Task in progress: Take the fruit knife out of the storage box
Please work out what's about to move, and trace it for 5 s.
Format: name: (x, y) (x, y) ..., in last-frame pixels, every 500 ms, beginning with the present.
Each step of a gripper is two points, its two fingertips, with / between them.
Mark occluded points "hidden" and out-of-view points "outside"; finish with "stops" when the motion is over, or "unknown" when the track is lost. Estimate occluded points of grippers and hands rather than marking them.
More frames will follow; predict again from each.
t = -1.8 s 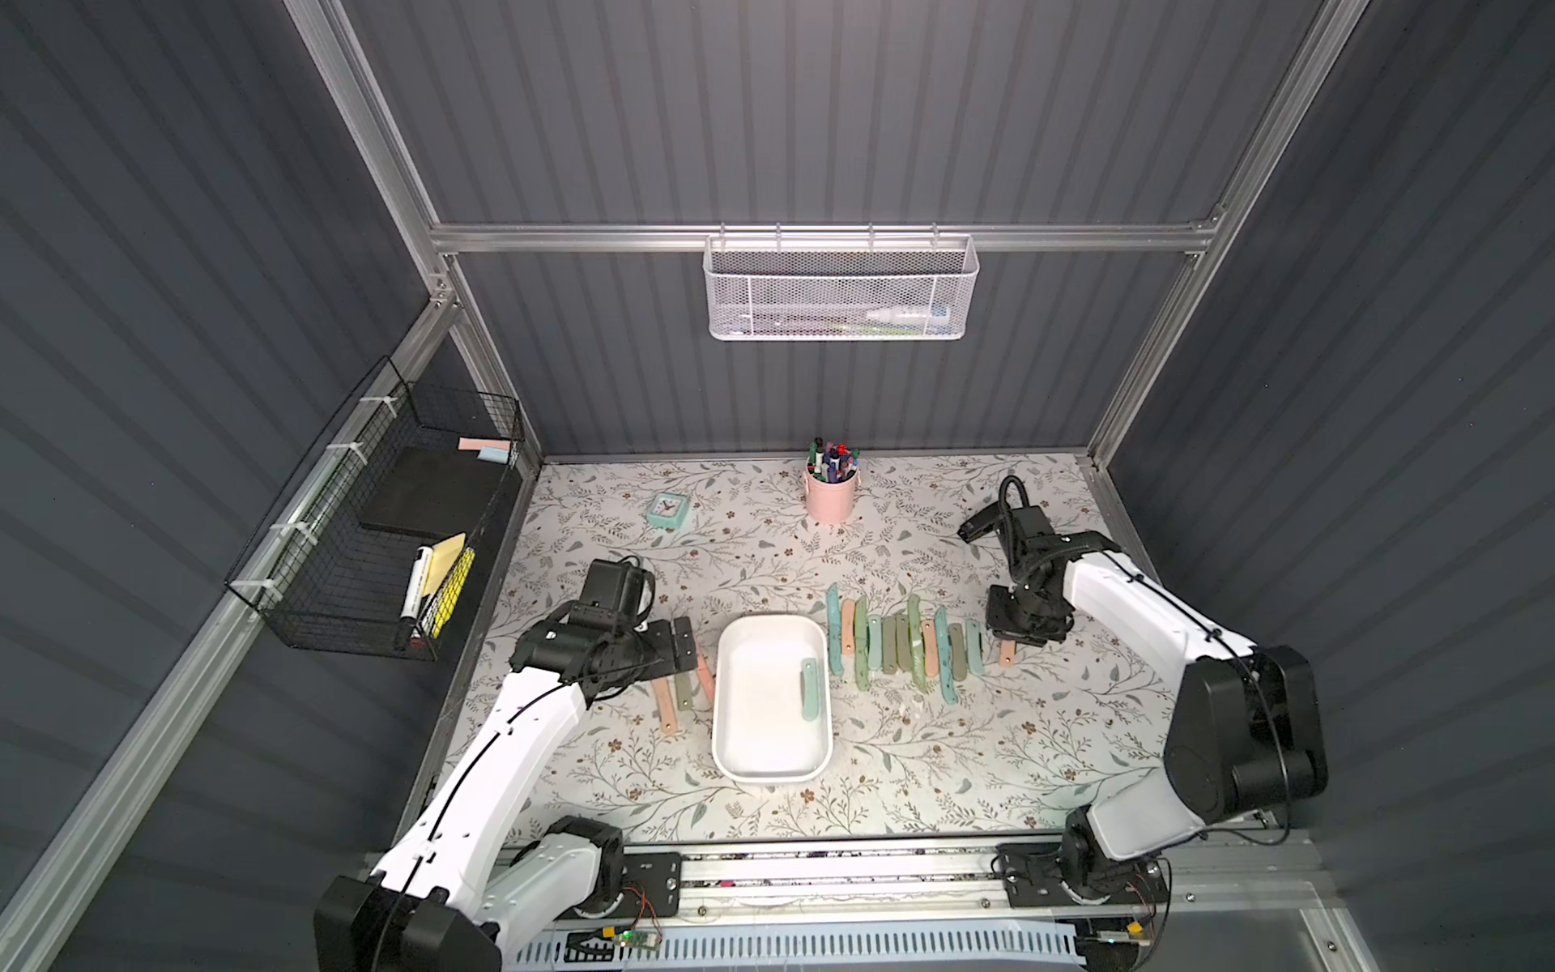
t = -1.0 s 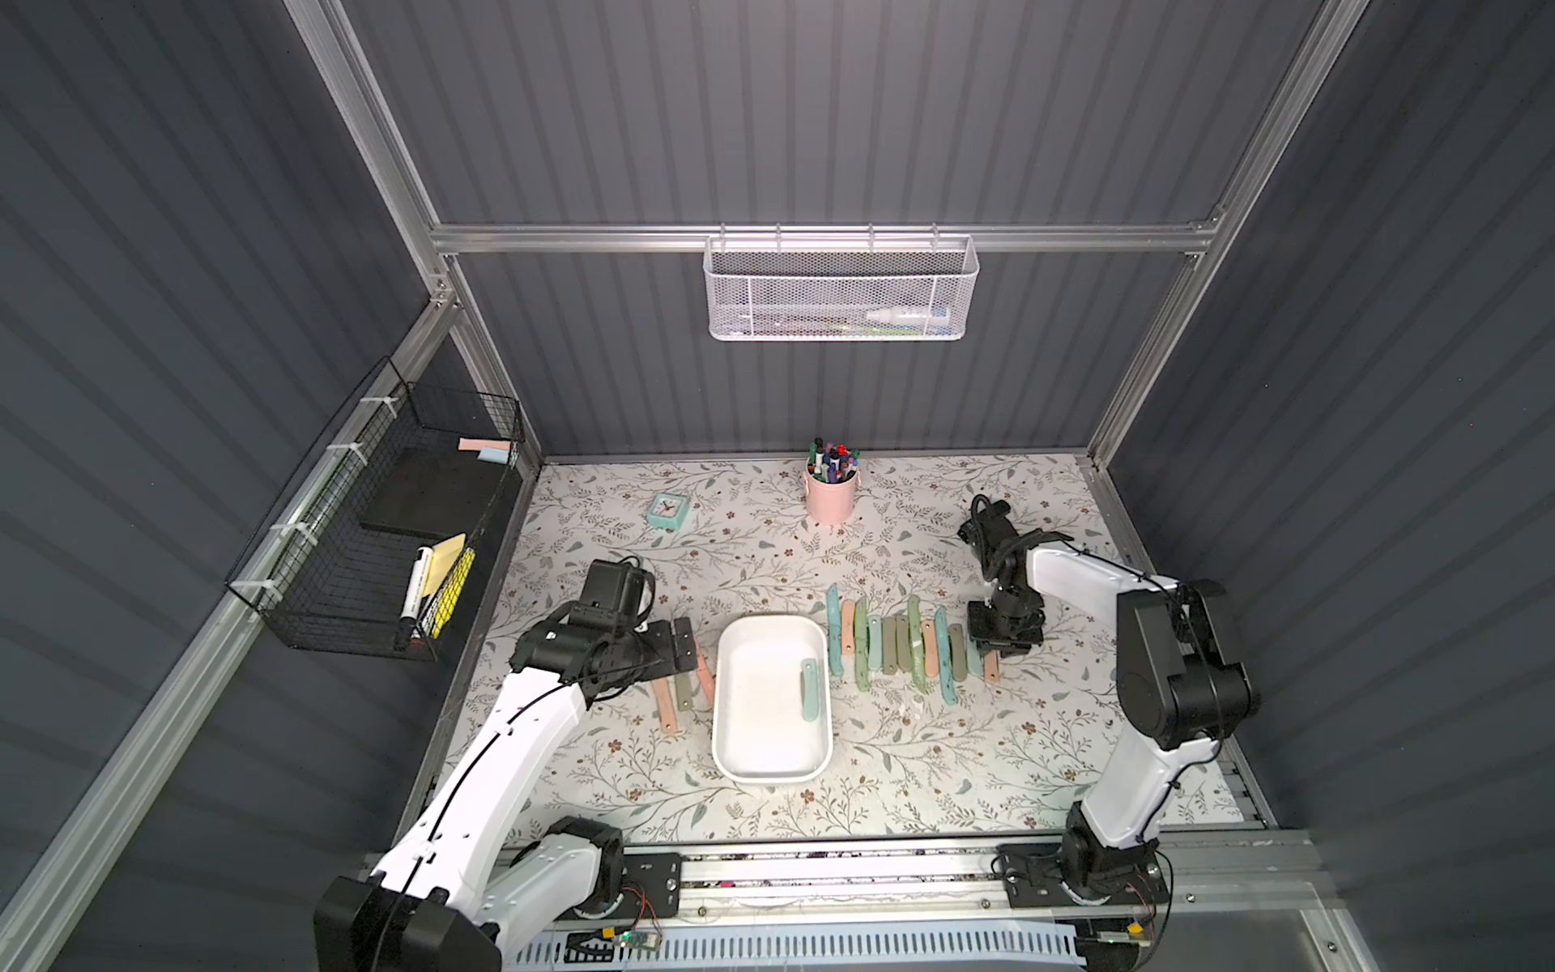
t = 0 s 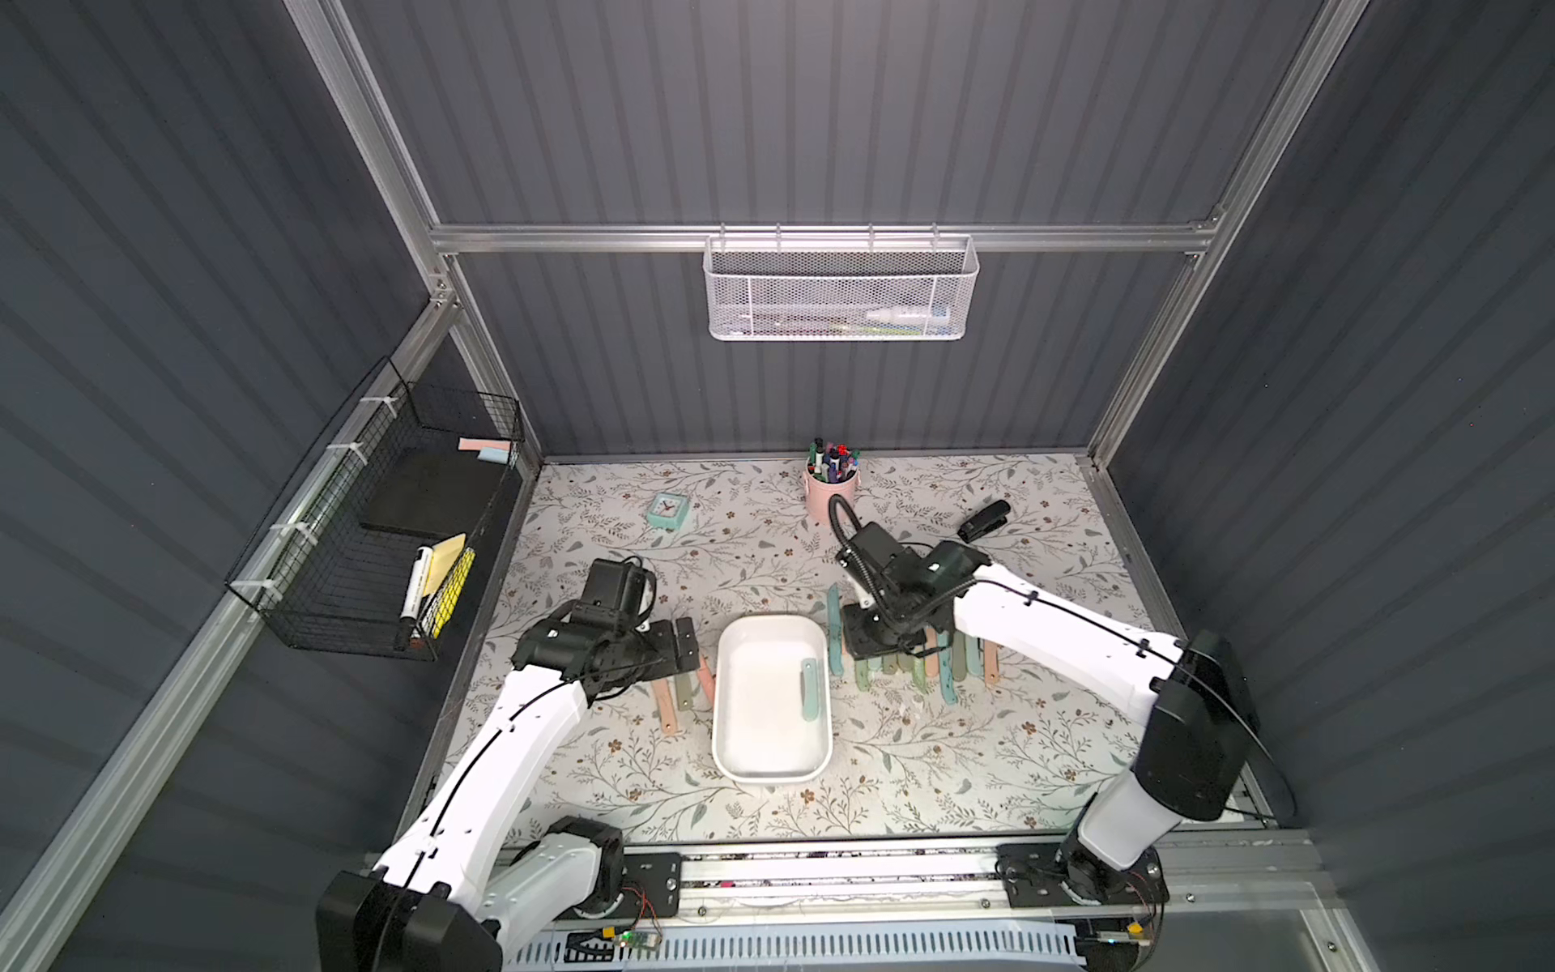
mint green folding fruit knife: (809, 688) (809, 688) (813, 688) (813, 688) (807, 688) (803, 688) (798, 690) (798, 689) (826, 671) (948, 610) (978, 627)
robot's right gripper: (845, 645)/(868, 641) (784, 688)/(809, 682) (797, 693)/(824, 685) (796, 704)/(824, 696) (780, 703)/(807, 695) (785, 695)/(814, 687) (782, 694)/(804, 687) (787, 693)/(801, 688) (791, 667)/(805, 663) (946, 604)/(960, 605) (1016, 649)/(1031, 651)

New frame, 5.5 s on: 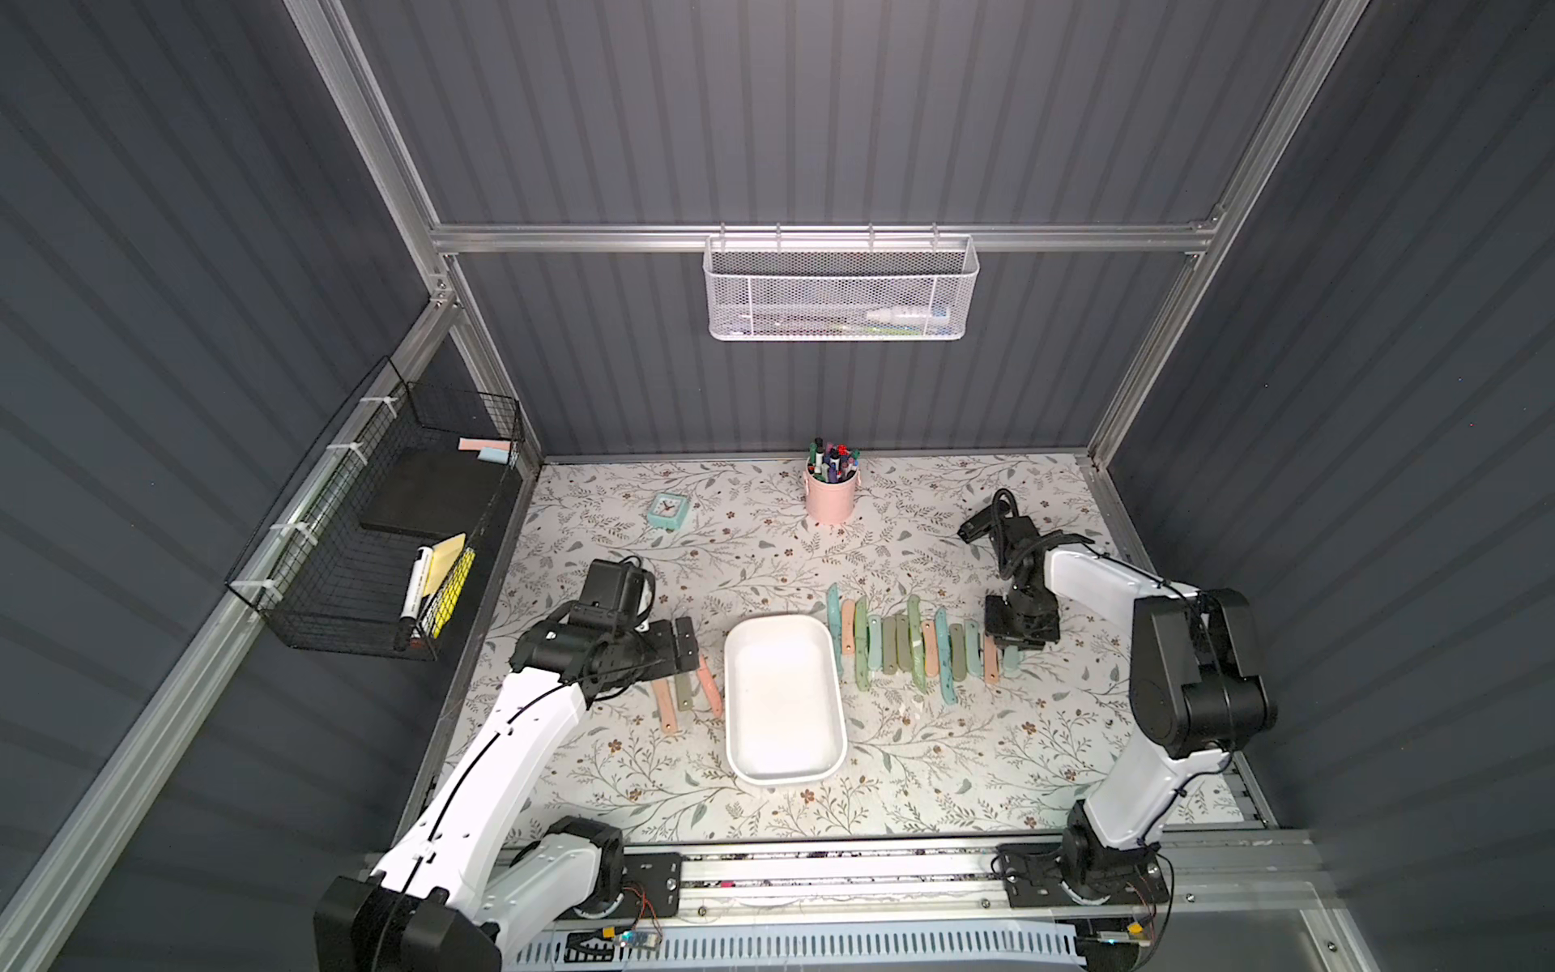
robot's left gripper: (635, 662)/(696, 647) (634, 662)/(696, 647) (631, 657)/(693, 642) (564, 670)/(629, 650) (593, 648)/(654, 644) (602, 626)/(657, 617) (611, 618)/(666, 611) (631, 612)/(684, 613) (618, 614)/(673, 611) (606, 618)/(661, 611) (606, 618)/(661, 611)
robot's right gripper: (1002, 643)/(1017, 645) (996, 645)/(1018, 648) (991, 586)/(1023, 588) (1000, 588)/(1064, 594) (1006, 596)/(1065, 602) (1001, 581)/(1058, 586) stops

